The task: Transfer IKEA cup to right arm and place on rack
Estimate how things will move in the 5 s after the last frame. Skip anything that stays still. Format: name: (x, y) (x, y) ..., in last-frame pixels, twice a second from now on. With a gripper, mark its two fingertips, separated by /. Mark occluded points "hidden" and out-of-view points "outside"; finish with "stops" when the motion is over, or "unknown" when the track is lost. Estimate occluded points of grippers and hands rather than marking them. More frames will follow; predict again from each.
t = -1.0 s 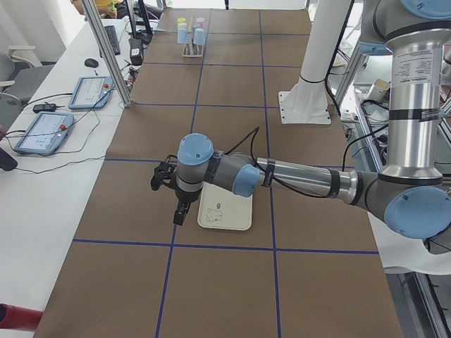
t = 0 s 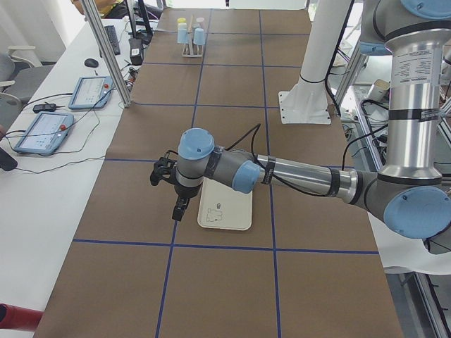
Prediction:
robot's left gripper: (179, 217)/(188, 195) (180, 211)/(190, 189) stops

